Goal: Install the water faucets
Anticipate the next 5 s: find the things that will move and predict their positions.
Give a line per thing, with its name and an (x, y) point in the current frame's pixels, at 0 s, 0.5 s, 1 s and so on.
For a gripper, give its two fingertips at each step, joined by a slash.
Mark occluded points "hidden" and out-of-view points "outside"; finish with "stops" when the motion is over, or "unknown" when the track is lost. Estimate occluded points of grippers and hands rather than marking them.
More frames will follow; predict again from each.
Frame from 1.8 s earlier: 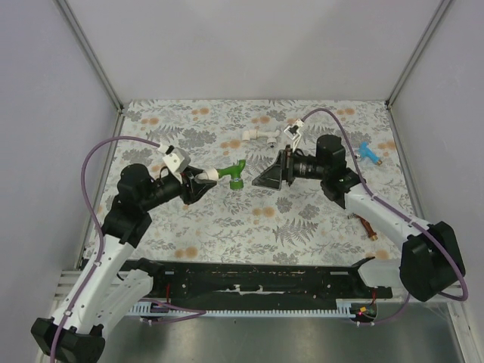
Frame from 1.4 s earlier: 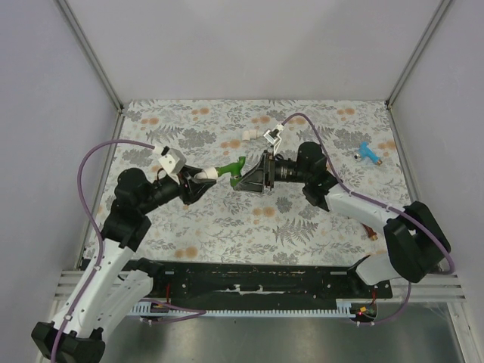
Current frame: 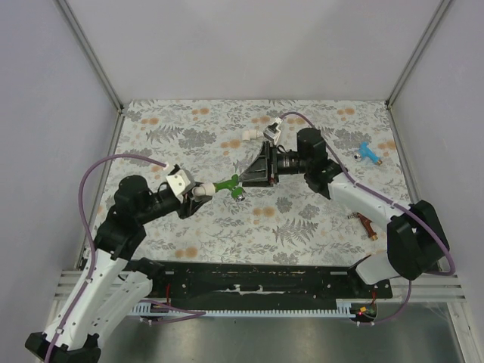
green faucet: (231, 187) (233, 189) (237, 187) (239, 183) (239, 181) (238, 181) (241, 185) (248, 197) (254, 204) (253, 188) (255, 185)
white pipe elbow fitting: (203, 191) (208, 190) (212, 185) (214, 181) (214, 179) (213, 180) (215, 190) (221, 200) (227, 202) (227, 190) (228, 186)
robot's left gripper: (205, 186)/(211, 196) (210, 188)/(216, 197) (212, 184)/(219, 189) (213, 181)/(220, 185) (214, 180)/(221, 184) (213, 179)/(220, 184) (215, 191)/(220, 199) (219, 194)/(223, 202) (230, 202)/(232, 211) (229, 189)/(233, 196) (231, 182)/(234, 189)
robot's right gripper: (239, 179)/(243, 184) (252, 173)/(260, 172) (267, 194)/(275, 170) (254, 207)/(260, 180) (243, 205)/(250, 175) (241, 194)/(245, 178) (250, 193)/(250, 181) (254, 189)/(255, 181) (259, 168)/(270, 158) (265, 175)/(273, 163) (277, 175)/(288, 153)

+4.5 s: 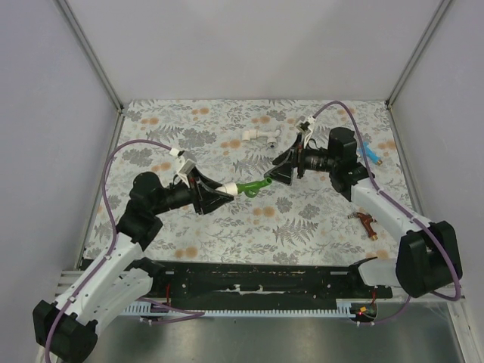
green faucet: (253, 187) (255, 185) (256, 182) (257, 182) (255, 186) (254, 181) (250, 178) (242, 186) (235, 195) stops
white pipe elbow fitting: (227, 189) (228, 185) (228, 181) (228, 180) (226, 181) (223, 174) (221, 173) (215, 182) (208, 193) (209, 194) (207, 187)
robot's left gripper: (229, 189)/(233, 196) (231, 182)/(234, 189) (229, 179)/(233, 186) (232, 177)/(234, 185) (230, 177)/(233, 187) (217, 168)/(227, 183) (205, 176)/(221, 171) (210, 185)/(222, 170) (214, 195)/(222, 181) (211, 189)/(214, 181) (210, 180)/(210, 175)
robot's right gripper: (265, 175)/(273, 162) (278, 174)/(289, 153) (278, 185)/(286, 163) (255, 198)/(256, 176) (249, 186)/(248, 182) (247, 182)/(247, 178) (247, 178)/(249, 173) (238, 185)/(240, 179) (232, 195)/(234, 189) (233, 198)/(235, 191) (229, 198)/(232, 193)

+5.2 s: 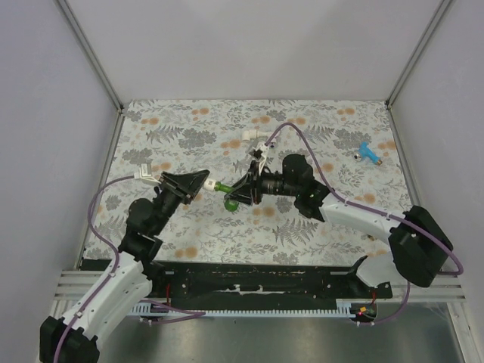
green faucet: (231, 194) (228, 187) (224, 180) (208, 179) (208, 178) (212, 178) (214, 179) (210, 184) (227, 184) (229, 177) (220, 176)
white pipe elbow fitting: (206, 183) (204, 172) (200, 164) (192, 158) (195, 156) (199, 156) (200, 157) (199, 159) (209, 162) (205, 161) (199, 160)
robot's left gripper: (206, 173)/(207, 170) (205, 162)/(207, 163) (200, 153)/(205, 156) (188, 151)/(197, 152) (194, 149)/(202, 150) (197, 149)/(205, 149) (198, 151)/(206, 150) (198, 152)/(206, 152) (211, 151)/(217, 155) (205, 151)/(211, 155) (194, 152)/(200, 151)
robot's right gripper: (227, 194)/(228, 190) (225, 186)/(224, 185) (248, 161)/(249, 162) (264, 168)/(280, 159) (263, 193)/(277, 178) (229, 196)/(242, 169) (215, 193)/(226, 168) (216, 182)/(219, 175) (227, 192)/(228, 184) (234, 180)/(233, 175) (237, 191)/(244, 171)

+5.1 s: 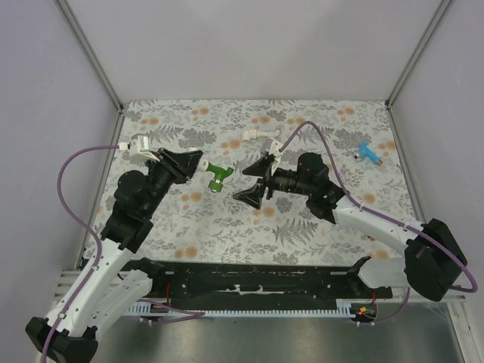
green faucet: (219, 176) (217, 178) (218, 177) (221, 175) (228, 179) (240, 184) (242, 189) (249, 179) (254, 178) (257, 177) (259, 179)
white pipe elbow fitting: (198, 160) (197, 164) (197, 164) (200, 164) (205, 166) (215, 175) (219, 183) (221, 178) (225, 176) (228, 179) (233, 185)
robot's left gripper: (194, 153)/(200, 151) (193, 155)/(199, 153) (192, 157)/(198, 153) (194, 156)/(200, 153) (199, 156)/(207, 158) (214, 168)/(220, 173) (216, 175)/(222, 178) (218, 171)/(223, 171) (223, 168)/(227, 170) (227, 171)/(230, 178) (216, 168)/(229, 182)
robot's right gripper: (234, 195)/(242, 172) (220, 206)/(229, 177) (204, 192)/(216, 170) (210, 178)/(221, 165) (216, 190)/(226, 168) (238, 198)/(241, 179) (245, 187)/(249, 175) (255, 189)/(265, 169) (248, 191)/(253, 175) (248, 189)/(249, 182) (252, 189)/(254, 181)

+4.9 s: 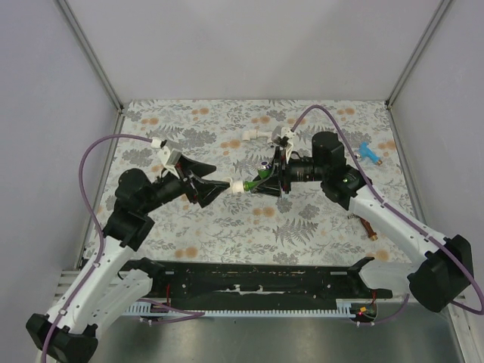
green faucet: (259, 179) (259, 175) (259, 174) (259, 174) (253, 177) (247, 175) (243, 173) (246, 171) (252, 171) (257, 176) (260, 180)
white pipe elbow fitting: (233, 185) (230, 179) (229, 178) (229, 178) (224, 183) (219, 182) (218, 179) (220, 177) (224, 176) (227, 179) (229, 182)
robot's left gripper: (216, 167)/(229, 182) (225, 173)/(234, 188) (235, 177)/(238, 189) (236, 180)/(238, 189) (229, 183)/(232, 191) (221, 181)/(226, 190) (219, 178)/(224, 186) (223, 177)/(228, 184) (228, 175)/(232, 181) (232, 179)/(234, 183) (235, 182)/(236, 187)
robot's right gripper: (252, 189)/(253, 181) (251, 184)/(252, 176) (250, 184)/(251, 175) (250, 184)/(250, 175) (244, 186)/(245, 182) (252, 168)/(258, 169) (275, 170)/(290, 164) (278, 183)/(293, 170) (269, 188)/(278, 164) (263, 197)/(267, 166) (255, 198)/(255, 169)

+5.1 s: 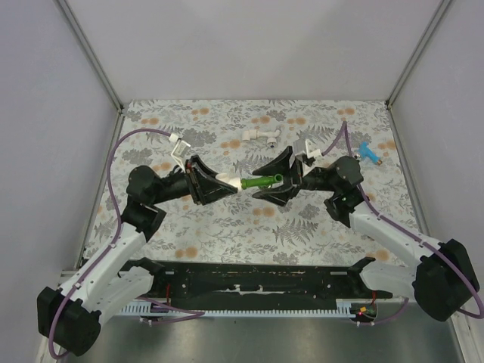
green faucet: (261, 181) (255, 189) (248, 192) (245, 185) (246, 179) (239, 178) (240, 181) (244, 186) (247, 192) (244, 190) (244, 189)
white pipe elbow fitting: (230, 182) (223, 186) (217, 191) (215, 188) (216, 185) (210, 185) (212, 190) (214, 195) stops
robot's left gripper: (236, 183)/(236, 188) (227, 184)/(230, 193) (218, 192)/(222, 202) (219, 187)/(223, 194) (220, 184)/(225, 191) (210, 184)/(216, 191) (214, 189)/(219, 197) (222, 196)/(225, 205) (222, 199)/(225, 209) (216, 198)/(220, 207) (221, 194)/(225, 203)
robot's right gripper: (253, 194)/(253, 172) (246, 186)/(246, 182) (243, 183)/(244, 181) (254, 185)/(261, 172) (243, 200)/(245, 185) (242, 204)/(242, 191) (243, 199)/(247, 180) (251, 206)/(257, 182) (245, 204)/(245, 200) (241, 203)/(244, 198) (258, 210)/(261, 179)

